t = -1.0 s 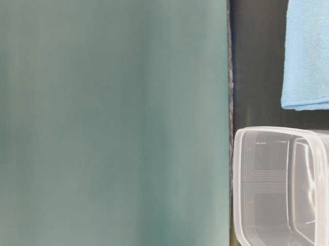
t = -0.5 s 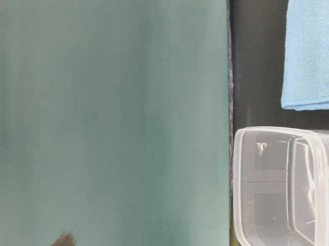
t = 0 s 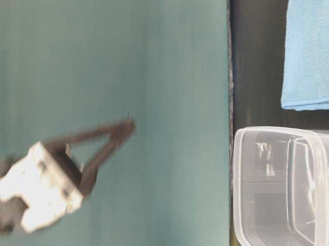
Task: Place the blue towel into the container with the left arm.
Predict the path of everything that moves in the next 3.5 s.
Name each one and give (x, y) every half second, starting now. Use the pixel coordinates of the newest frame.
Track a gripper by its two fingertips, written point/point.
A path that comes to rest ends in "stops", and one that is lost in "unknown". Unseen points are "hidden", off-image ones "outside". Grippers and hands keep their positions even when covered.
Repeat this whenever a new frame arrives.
blue towel: (312, 46) (312, 46) (312, 46) (306, 43) (243, 52) (131, 143) (173, 200) (205, 198)
robot gripper: (134, 125)/(130, 122) (213, 43)/(208, 43) (328, 24)/(322, 25) (313, 26)/(310, 26) (216, 37)/(213, 37) (110, 143)/(107, 141) (150, 211)/(148, 206) (169, 210)/(166, 201)

